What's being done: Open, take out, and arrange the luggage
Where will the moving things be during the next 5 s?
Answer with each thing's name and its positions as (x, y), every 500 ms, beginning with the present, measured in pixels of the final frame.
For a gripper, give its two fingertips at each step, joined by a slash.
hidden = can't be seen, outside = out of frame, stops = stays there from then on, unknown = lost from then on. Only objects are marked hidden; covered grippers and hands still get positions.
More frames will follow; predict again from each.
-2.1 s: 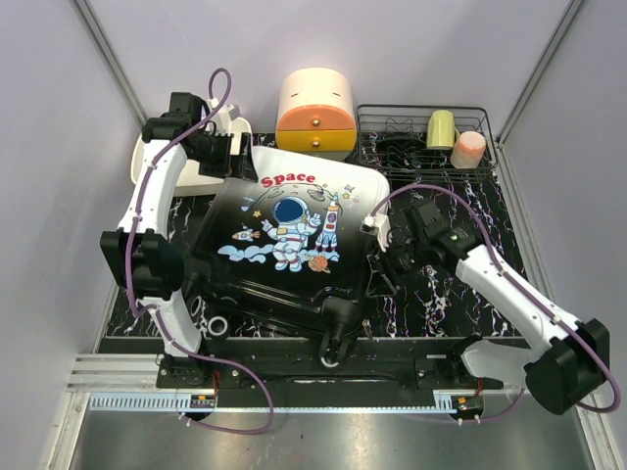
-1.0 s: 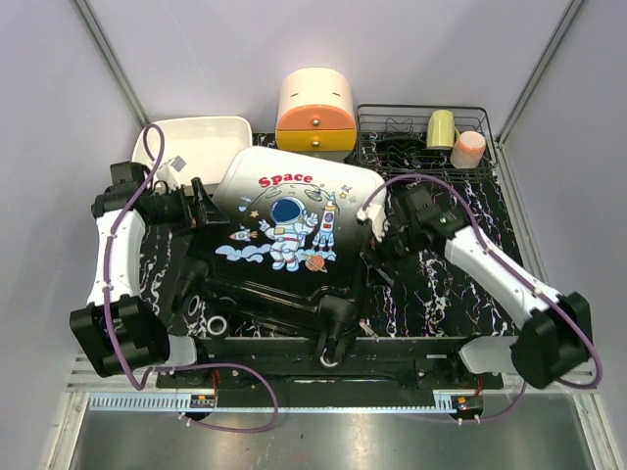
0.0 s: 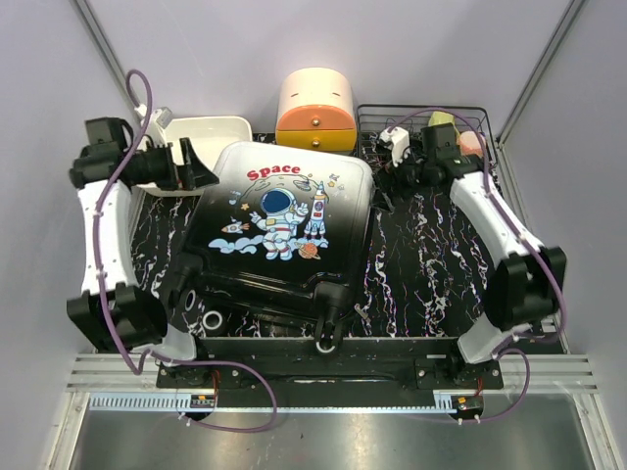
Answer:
black and white astronaut suitcase: (276, 239) (276, 239) (277, 238) (291, 218) stops
left gripper: (219, 180)/(216, 183) (256, 287)/(252, 291) (296, 270)/(287, 274) (287, 239)/(279, 242) (263, 219)/(255, 222) (249, 212)/(241, 215) (238, 210)/(231, 212) (228, 207)/(221, 210) (209, 202)/(203, 206) (215, 177)/(211, 181) (240, 173)/(236, 175)
right gripper: (371, 207)/(374, 196) (374, 252)/(378, 246) (369, 264)/(374, 258) (376, 261)/(380, 257) (383, 286)/(387, 282) (384, 289)/(388, 285) (383, 285)/(386, 281) (381, 281)/(384, 277) (384, 261)/(387, 257) (380, 217)/(383, 214) (376, 216)/(379, 212)

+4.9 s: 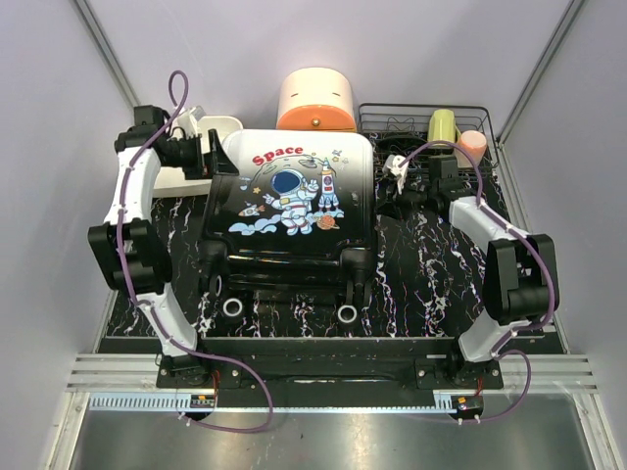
black and white astronaut suitcase: (291, 217) (294, 219) (296, 222) (286, 221) (281, 220) (281, 220) (281, 220) (281, 220) (281, 220) (281, 220) (276, 231)
left gripper: (239, 173)/(235, 175) (252, 171)/(248, 173) (268, 165)/(264, 169) (252, 165)/(248, 169) (246, 174)/(241, 179) (245, 184)/(241, 189) (244, 184)/(240, 189) (240, 183)/(236, 187) (223, 179)/(220, 182) (224, 162)/(220, 165) (255, 162)/(251, 165)
right gripper: (376, 211)/(379, 208) (375, 241)/(378, 237) (370, 269)/(373, 265) (359, 270)/(363, 266) (353, 277)/(357, 273) (351, 283)/(355, 279) (356, 275)/(360, 271) (365, 266)/(369, 262) (394, 226)/(397, 222) (393, 205)/(396, 201) (387, 230)/(390, 226)

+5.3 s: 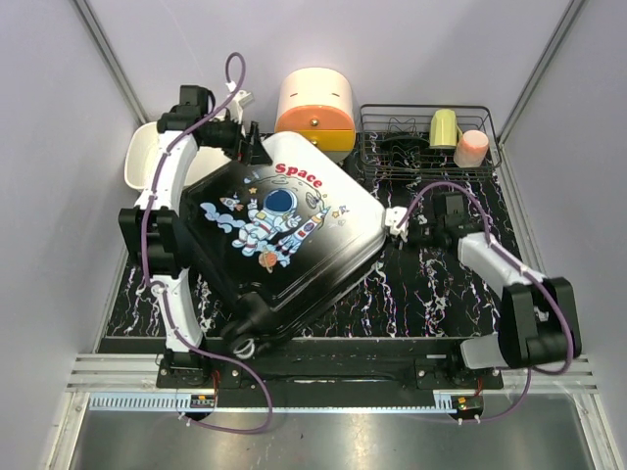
black and white astronaut suitcase: (272, 238) (270, 243) (276, 239) (296, 226) (299, 223) (294, 228) (284, 239) (286, 239) (298, 228) stops
left gripper: (272, 163)/(268, 165) (223, 168)/(219, 171) (201, 212)/(196, 216) (233, 187)/(229, 190) (236, 183)/(232, 186) (241, 181)/(237, 184) (254, 176)/(250, 178) stops
right gripper: (383, 246)/(386, 242) (378, 267)/(381, 263) (380, 271)/(383, 267) (389, 272)/(392, 268) (394, 249)/(397, 245) (380, 254)/(383, 250) (355, 294)/(359, 290) (365, 282)/(369, 278) (384, 254)/(387, 250) stops

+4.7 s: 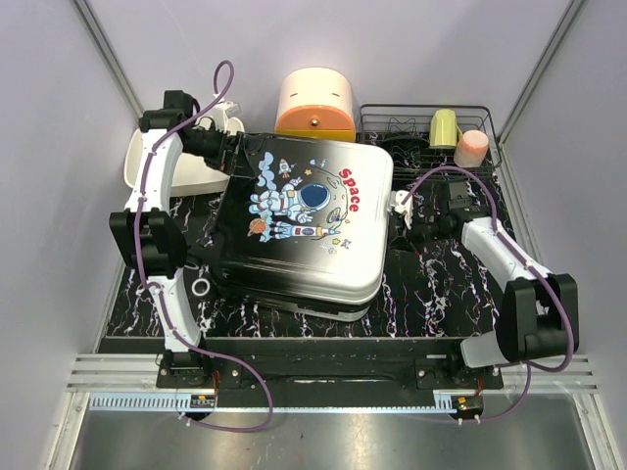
black and white astronaut suitcase: (298, 228) (298, 228) (298, 228) (291, 233) (280, 241) (279, 241) (279, 241) (281, 241) (286, 239) (289, 237) (294, 238)
left gripper: (256, 177)/(252, 179) (256, 177)/(252, 179) (256, 177)/(252, 179) (247, 184)/(243, 186) (238, 189)/(234, 191) (239, 189)/(235, 191) (241, 185)/(237, 187) (247, 182)/(243, 184) (249, 183)/(245, 185) (237, 193)/(233, 195) (224, 207)/(220, 210)
right gripper: (389, 247)/(392, 243) (387, 250)/(390, 246) (387, 250)/(390, 246) (375, 263)/(378, 259) (359, 281)/(363, 278) (392, 235)/(395, 231) (387, 213)/(389, 210) (386, 202)/(389, 198) (384, 184)/(387, 180) (383, 165)/(387, 161) (400, 193)/(404, 188)

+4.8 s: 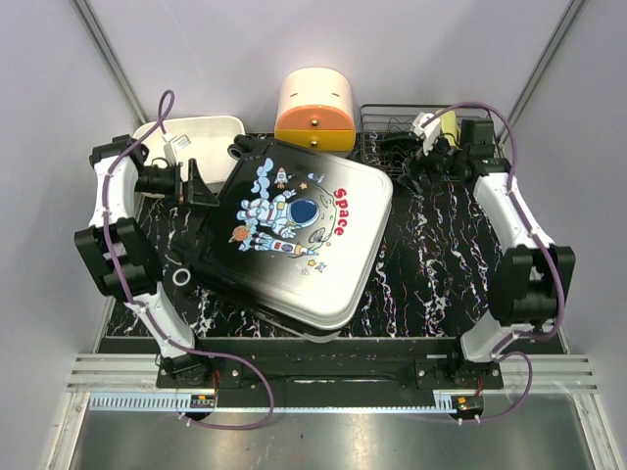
black and white astronaut suitcase: (289, 237) (304, 240) (351, 243) (402, 241) (429, 237) (431, 236) (431, 236) (433, 228) (434, 218) (436, 212) (438, 206)
left gripper: (219, 204)/(216, 207) (233, 215)/(229, 218) (281, 235)/(277, 238) (331, 234)/(327, 237) (346, 234)/(342, 237) (323, 269)/(313, 273) (336, 278)/(328, 282) (352, 233)/(347, 231) (365, 176)/(362, 164) (366, 153)/(364, 140) (359, 151)/(357, 139)
right gripper: (396, 181)/(400, 176) (407, 219)/(411, 213) (429, 211)/(434, 205) (443, 202)/(448, 196) (443, 201)/(448, 195) (437, 223)/(442, 217) (443, 251)/(448, 246) (444, 270)/(446, 260) (441, 287)/(439, 269) (468, 220)/(470, 216) (502, 132)/(510, 147)

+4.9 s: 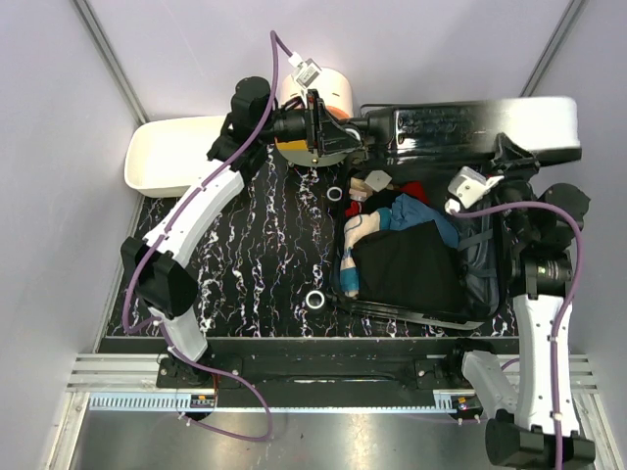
black and white astronaut suitcase: (438, 208) (439, 197) (443, 188) (455, 181) (467, 168) (469, 162) (470, 166) (469, 167) (469, 163) (470, 159) (468, 156)
left gripper: (362, 145)/(361, 132) (332, 193)/(328, 190) (328, 234)/(323, 237) (361, 259)/(357, 262) (376, 258)/(372, 260) (384, 256)/(380, 258) (385, 235)/(381, 237) (379, 207)/(375, 210) (378, 213)/(374, 217) (382, 232)/(378, 235) (383, 237)/(379, 240)
right gripper: (501, 134)/(509, 150) (508, 113)/(516, 130) (515, 96)/(522, 115) (528, 82)/(534, 102) (552, 45)/(557, 64) (567, 19)/(570, 38) (583, 21)/(584, 39) (580, 22)/(581, 40) (576, 20)/(578, 37) (580, 15)/(579, 31) (585, 5)/(582, 20)

